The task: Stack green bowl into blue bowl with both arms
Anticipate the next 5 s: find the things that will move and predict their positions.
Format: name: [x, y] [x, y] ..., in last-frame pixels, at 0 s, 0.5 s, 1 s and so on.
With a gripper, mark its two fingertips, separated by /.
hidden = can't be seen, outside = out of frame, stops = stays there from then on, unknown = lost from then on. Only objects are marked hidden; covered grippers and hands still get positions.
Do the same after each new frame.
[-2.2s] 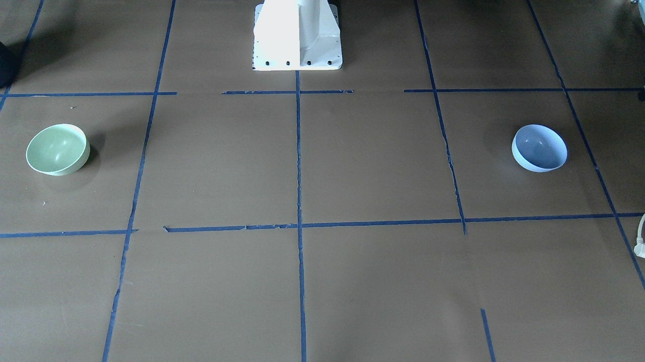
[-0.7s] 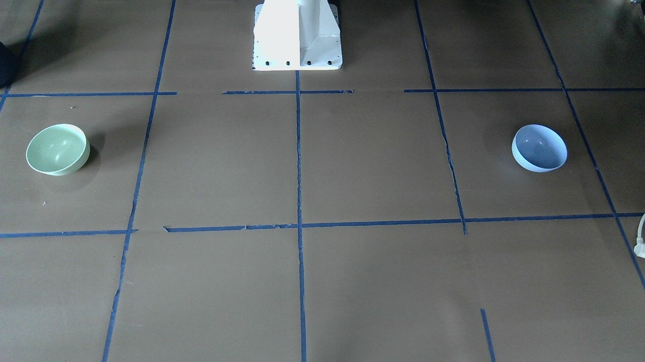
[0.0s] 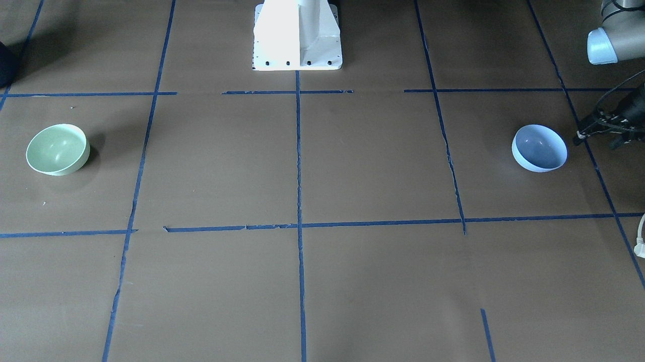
blue bowl: [539, 148] [539, 148] [539, 148] [516, 153] [471, 164] [423, 169] [367, 161] [310, 152] [298, 151] stops
right gripper: [575, 142]/[582, 142] [567, 147]/[575, 148] [559, 152]/[568, 154] [533, 159]/[542, 161] [491, 167]/[498, 168] [444, 169]/[451, 170] [388, 160]/[394, 161] [332, 152]/[337, 152] [326, 147]/[331, 147] [354, 143]/[359, 144] [511, 134]/[516, 135]

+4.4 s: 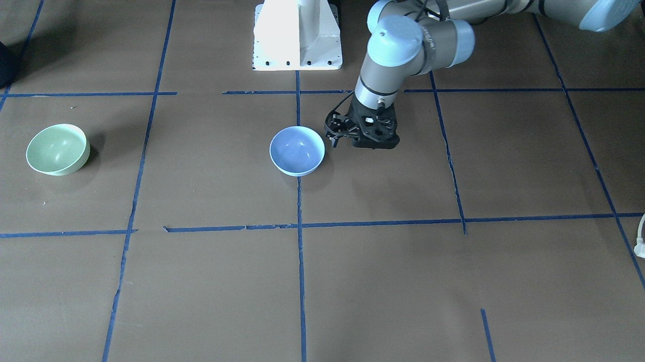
green bowl: [57, 150] [57, 150] [57, 150] [57, 150] [57, 150] [57, 150] [57, 150] [85, 149] [161, 145] [237, 142] [264, 145]
left gripper: outside outside outside outside outside [25, 141]/[17, 143] [36, 146]/[24, 149] [69, 147]/[56, 150] [141, 142]/[132, 145] [214, 137]/[208, 139] [243, 139]/[237, 141]
right gripper: [332, 144]/[337, 145] [489, 135]/[494, 136] [636, 127]/[641, 129] outside outside outside outside outside outside outside outside

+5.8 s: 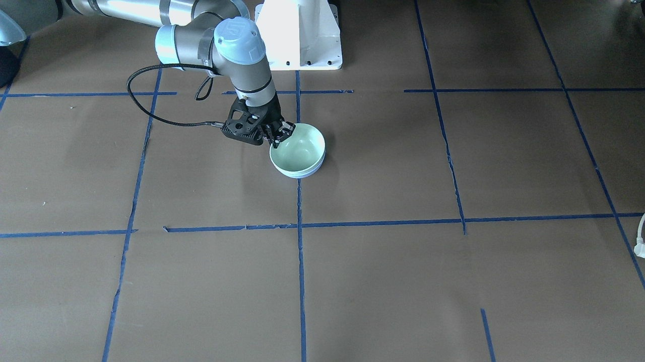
left gripper: [278, 143]/[272, 146] [271, 148]/[265, 152] [254, 155]/[248, 159] [98, 173]/[92, 178] outside outside outside outside outside outside outside

